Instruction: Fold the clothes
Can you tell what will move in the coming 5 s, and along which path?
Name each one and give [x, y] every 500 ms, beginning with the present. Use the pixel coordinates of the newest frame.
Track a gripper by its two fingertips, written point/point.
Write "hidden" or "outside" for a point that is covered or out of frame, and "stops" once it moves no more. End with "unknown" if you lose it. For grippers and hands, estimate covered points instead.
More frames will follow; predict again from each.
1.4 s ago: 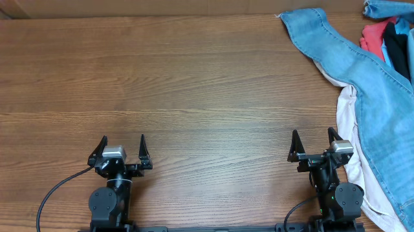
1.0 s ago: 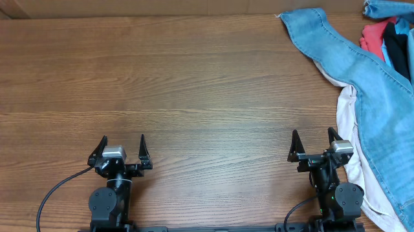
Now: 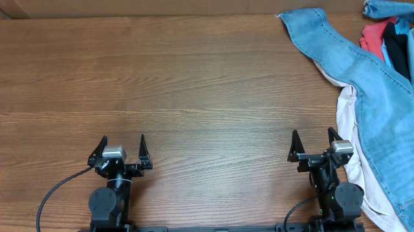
robot's left gripper: [107, 137]/[142, 136] [107, 137]/[142, 136] [103, 138]/[138, 135] [103, 125]/[140, 123] [108, 125]/[145, 124] stops
robot's right gripper: [293, 132]/[327, 129] [293, 131]/[327, 128] [298, 129]/[332, 128] [298, 117]/[334, 119] [361, 140]/[381, 173] [412, 162]/[412, 199] [410, 177]/[409, 210] outside outside outside outside

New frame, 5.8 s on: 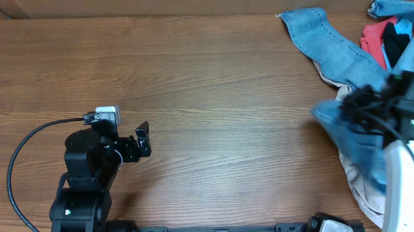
blue jeans: [360, 88] [291, 79] [265, 93] [261, 93] [261, 93] [261, 93] [261, 93] [261, 93] [261, 93] [263, 93] [255, 90]
robot's left gripper: [111, 125]/[146, 123] [110, 123]/[146, 121] [112, 121]/[147, 120] [148, 139]/[169, 138] [163, 155]/[185, 157] [159, 156]/[181, 156] [162, 158]/[185, 157] [164, 156]/[184, 156] [164, 155]/[184, 155] [170, 149]/[171, 149] [165, 156]/[166, 156]
robot's right gripper: [339, 97]/[339, 97] [243, 84]/[243, 84] [221, 93]/[244, 93] [288, 91]/[317, 99] [293, 113]/[321, 122] [264, 155]/[290, 159] [261, 166]/[285, 169] [255, 172]/[280, 175] [267, 170]/[279, 173] [284, 181]/[284, 181] [282, 192]/[282, 192]

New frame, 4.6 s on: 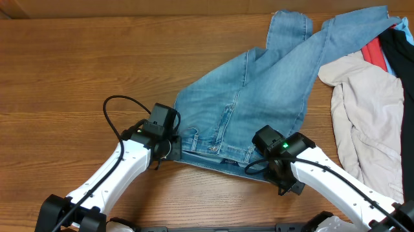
blue jeans: [264, 93] [253, 89] [218, 84] [175, 81] [171, 82] [160, 87] [153, 90] [151, 91] stops
robot's left gripper: [170, 150]/[171, 150] [161, 152]/[161, 152] [89, 94]/[91, 93] [83, 122]/[110, 102] [125, 162]/[147, 143] [111, 147]/[111, 146] [61, 149]/[62, 148] stops
robot's right gripper: [286, 185]/[286, 185] [277, 190]/[277, 190] [257, 177]/[265, 178] [261, 172]/[271, 172] [262, 169]/[273, 170] [257, 162]/[269, 163] [259, 107]/[274, 112] [277, 74]/[291, 82] [286, 57]/[310, 67] [287, 62]/[311, 69] [302, 68]/[302, 68]

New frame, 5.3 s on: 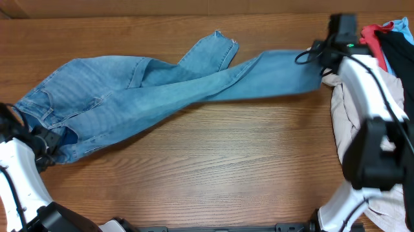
blue jeans: [151, 92] [155, 103] [158, 115] [155, 119] [150, 119] [148, 119] [148, 119] [148, 119] [150, 116] [148, 121] [148, 121]
robot's left gripper: [53, 151]/[54, 150] [49, 161]/[49, 159] [44, 167]/[44, 166] [44, 167]/[44, 165] [39, 168]/[40, 167] [39, 168]/[40, 167] [39, 168]/[40, 167] [39, 168]/[40, 167] [39, 168]/[40, 166] [39, 168]/[40, 166] [40, 161]/[40, 161]
robot's right gripper: [321, 56]/[321, 56] [350, 88]/[350, 88] [369, 124]/[369, 124] [364, 110]/[364, 110] [362, 102]/[369, 107] [342, 93]/[357, 102] [312, 108]/[322, 115] [313, 108]/[313, 108] [337, 100]/[342, 104] [335, 129]/[345, 136] [306, 101]/[317, 107]

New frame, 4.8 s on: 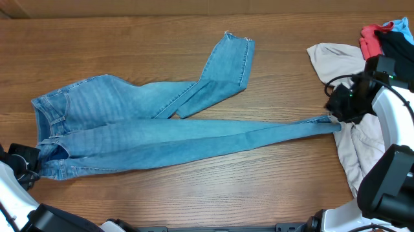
blue jeans: [148, 121] [149, 121] [146, 123] [145, 125] [145, 125] [145, 125] [146, 122] [173, 109] [184, 103] stops
robot's left gripper: [38, 166]/[38, 165] [51, 157]/[52, 156] [38, 176]/[61, 147] [35, 144]/[59, 117] [53, 139]/[77, 116] [54, 141]/[78, 118] [54, 141]/[78, 118] [62, 136]/[85, 114] [63, 104]/[87, 85] [74, 89]/[91, 76] [88, 77]/[97, 70]
robot's right gripper: [322, 106]/[329, 112] [270, 83]/[288, 85] [265, 84]/[283, 87] [260, 76]/[279, 78] [247, 61]/[264, 64] [241, 62]/[250, 63] [276, 35]/[276, 35] [329, 37]/[339, 43] [321, 52]/[331, 57] [320, 58]/[330, 63] [320, 59]/[330, 64]

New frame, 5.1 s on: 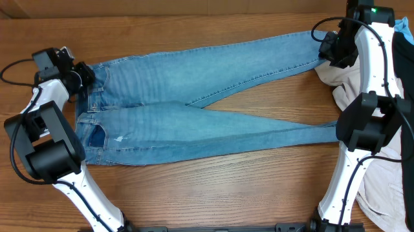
blue jeans: [184, 103] [166, 87] [163, 85] [163, 85] [163, 89] [163, 93] [162, 95] [162, 95] [162, 95] [162, 94] [163, 92]
robot's left gripper: [92, 73]/[94, 72] [54, 30]/[67, 22] [52, 83]/[68, 73] [39, 105]/[61, 94] [49, 115]/[64, 108] [58, 147]/[67, 142] [61, 156]/[64, 154] [60, 155]/[65, 152] stops
robot's right gripper: [320, 59]/[330, 64] [320, 60]/[330, 65] [319, 63]/[330, 68] [319, 65]/[330, 70] [319, 66]/[330, 70] [319, 68]/[329, 73] [324, 84]/[335, 89] [325, 111]/[333, 115] [328, 117]/[341, 124] [319, 132]/[319, 132] [335, 79]/[335, 79]

